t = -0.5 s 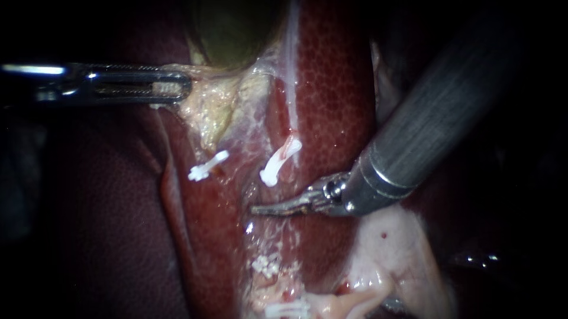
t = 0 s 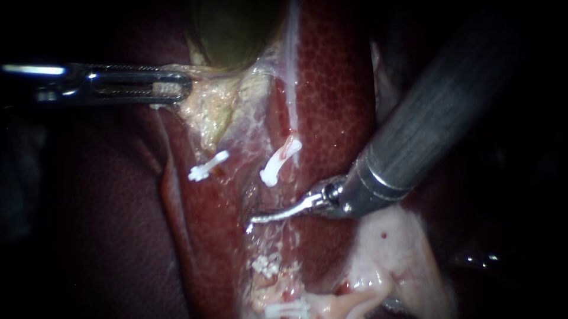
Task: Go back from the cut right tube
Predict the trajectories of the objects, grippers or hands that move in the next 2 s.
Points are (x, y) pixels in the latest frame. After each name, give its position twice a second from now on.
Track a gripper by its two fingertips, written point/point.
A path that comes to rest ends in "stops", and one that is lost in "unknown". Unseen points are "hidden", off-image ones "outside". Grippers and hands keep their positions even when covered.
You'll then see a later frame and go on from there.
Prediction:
green gallbladder with yellowish neck: (227, 60) (227, 60) (227, 60) (229, 63) (237, 68)
white surgical clip: (208, 166) (207, 166) (207, 167) (211, 169) (240, 178)
left forceps gripper: (189, 81)/(188, 91) (188, 81)/(187, 92) (187, 82)/(187, 93) (193, 85)/(192, 96) (219, 106)/(218, 117)
right scissors gripper: (251, 216)/(250, 221) (278, 203)/(281, 221) (304, 190)/(311, 221) (336, 165)/(345, 204) (348, 155)/(356, 197)

